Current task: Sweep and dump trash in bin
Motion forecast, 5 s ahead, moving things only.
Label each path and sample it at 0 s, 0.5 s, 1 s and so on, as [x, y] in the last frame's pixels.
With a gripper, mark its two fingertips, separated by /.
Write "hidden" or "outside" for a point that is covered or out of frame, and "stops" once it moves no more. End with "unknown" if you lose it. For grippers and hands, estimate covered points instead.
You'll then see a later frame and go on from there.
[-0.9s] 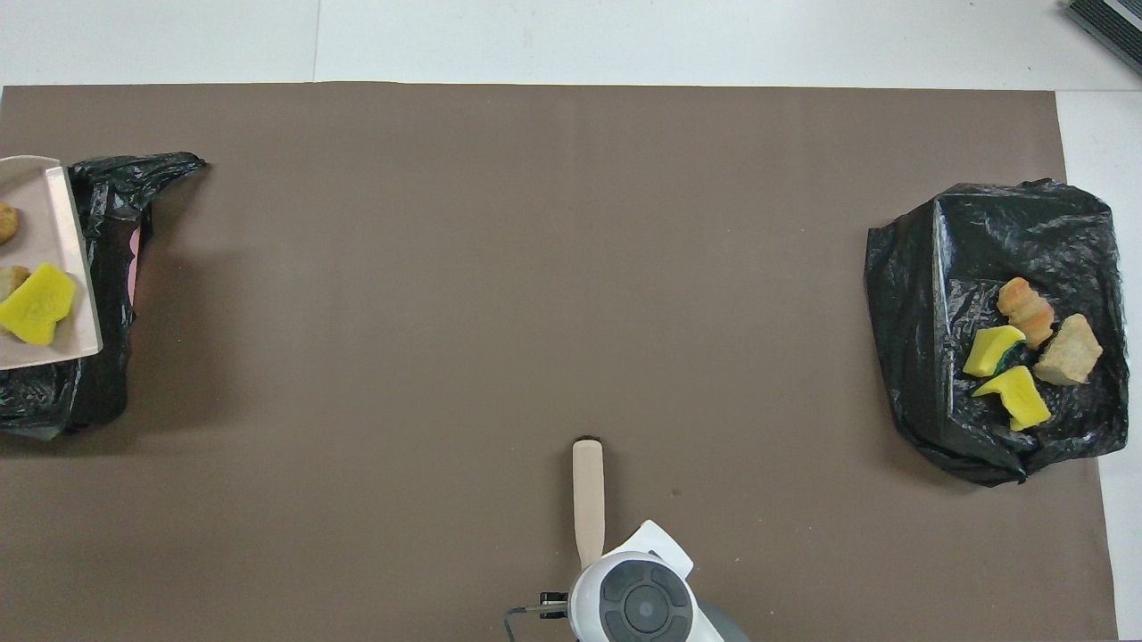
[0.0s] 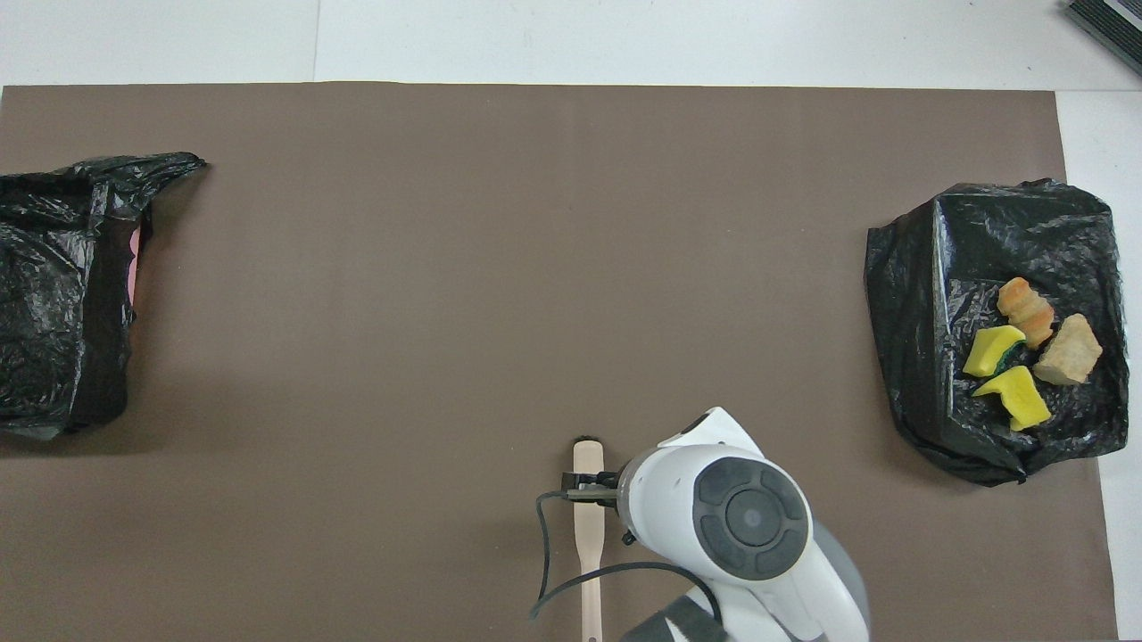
beige dustpan: hidden hidden [0, 241] [103, 227] [264, 213] [439, 218] [534, 247] [580, 262] [601, 270] stops
robot's left gripper: outside outside outside outside [189, 265]/[175, 244] [398, 283]/[377, 272] [535, 315]/[512, 310] [606, 329]/[584, 327] [614, 326]/[579, 324] [566, 283]/[495, 282] [374, 253]/[288, 247]
robot's right gripper: [662, 488]/[588, 483] [773, 413]/[691, 398] [899, 394]/[807, 378] [1031, 383]/[939, 370] [1130, 387]/[1029, 374] [1140, 388]/[1040, 374] outside/[1045, 339] outside/[1058, 334] stops

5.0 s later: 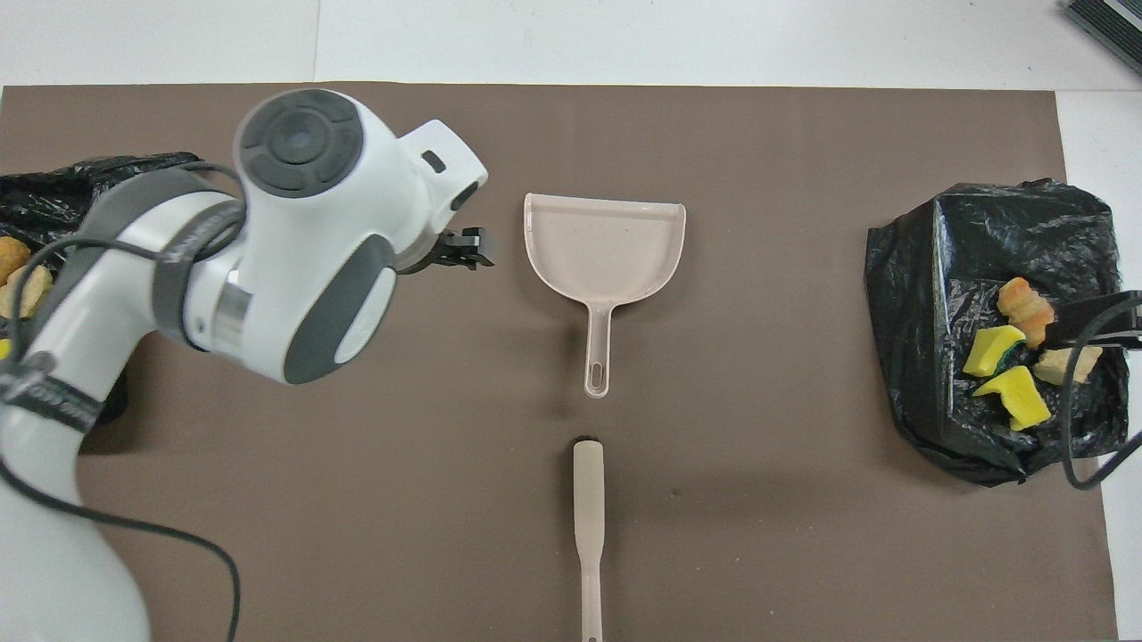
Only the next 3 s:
robot's left gripper: [369, 254]/[281, 247] [172, 321]/[61, 306] [127, 299]/[20, 289] [108, 298]/[0, 290] [113, 321]/[6, 313] [111, 328]/[3, 321] [104, 329]/outside

